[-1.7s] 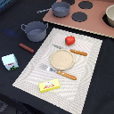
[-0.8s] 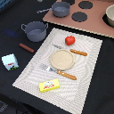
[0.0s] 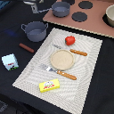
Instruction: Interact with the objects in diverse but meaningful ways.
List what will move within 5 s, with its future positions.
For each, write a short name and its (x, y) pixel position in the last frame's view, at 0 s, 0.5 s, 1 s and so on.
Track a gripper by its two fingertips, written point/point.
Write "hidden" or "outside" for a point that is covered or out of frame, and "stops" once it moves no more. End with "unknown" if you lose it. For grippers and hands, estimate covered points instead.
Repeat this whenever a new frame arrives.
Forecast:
gray two-handled pot: (36, 32) (36, 32) (36, 32) (36, 32) (36, 32) (36, 32) (36, 32) (36, 32) (37, 32) (42, 25) (51, 16)
gripper: (36, 9)/outside (35, 19)/(40, 9) (30, 29)/(37, 19) (23, 32)/(33, 24) (22, 34)/(33, 27) (22, 37)/(32, 30) (21, 38)/(32, 31) (23, 38)/(30, 33) (27, 36)/(27, 36) (31, 29)/(31, 29) (40, 21)/(40, 21)

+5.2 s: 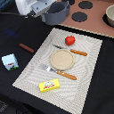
gray two-handled pot: (55, 13) (62, 9) (69, 9) (76, 10) (83, 11) (83, 8) (83, 10) (82, 13) stops
gripper: (43, 18)/(44, 18) (54, 14)/(54, 13) (63, 15)/(63, 15) (72, 17)/(72, 17) (77, 17)/(77, 17) (78, 13)/(78, 13) (77, 14)/(77, 13) (76, 17)/(78, 13) (78, 15)/(84, 7) (80, 5)/outside (76, 13)/(87, 5)

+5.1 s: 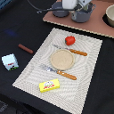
red toy tomato: (70, 41) (70, 41) (70, 41) (70, 41) (70, 41) (72, 40) (78, 34) (86, 25) (86, 24) (79, 34) (72, 44)
gripper: (75, 15)/(85, 7) (74, 27)/(76, 16) (76, 35)/(70, 25) (74, 42)/(68, 32) (73, 46)/(67, 37) (75, 43)/(71, 37) (82, 37)/(77, 32) (93, 25)/(88, 20) (93, 25)/(87, 19) (82, 40)/(78, 33) (74, 49)/(70, 41)

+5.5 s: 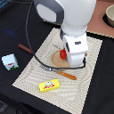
red toy tomato: (65, 54) (65, 57) (65, 59) stops
gripper: (68, 58)/(66, 50) (72, 62)/(68, 49) (75, 53)/(70, 38) (69, 48)/(64, 34) (63, 43)/(59, 30) (55, 42)/(55, 29) (47, 45)/(52, 32) (40, 49)/(48, 37) (34, 52)/(41, 41) (27, 52)/(36, 43) (21, 49)/(32, 41)

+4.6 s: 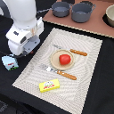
brown toy sausage: (26, 49) (26, 49) (26, 49) (25, 49) (31, 42) (42, 31) (51, 32) (61, 35) (69, 37) (73, 41) (73, 41)
gripper: (25, 52)/(35, 42) (21, 49)/(32, 41) (20, 50)/(29, 43) (23, 48)/(25, 47) (28, 41)/(31, 39) (38, 30)/(41, 29) (49, 31)/(51, 30) (58, 34)/(60, 32) (66, 37)/(68, 35) (70, 39)/(72, 37) (67, 43)/(74, 35)

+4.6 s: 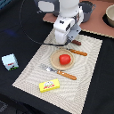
gripper: (70, 40)/(73, 36) (67, 43)/(74, 34) (61, 35)/(70, 27) (52, 27)/(62, 20) (43, 25)/(54, 18) (35, 25)/(48, 19) (24, 29)/(40, 22) (9, 39)/(26, 31) (0, 45)/(19, 37) outside/(14, 42) outside/(13, 48)

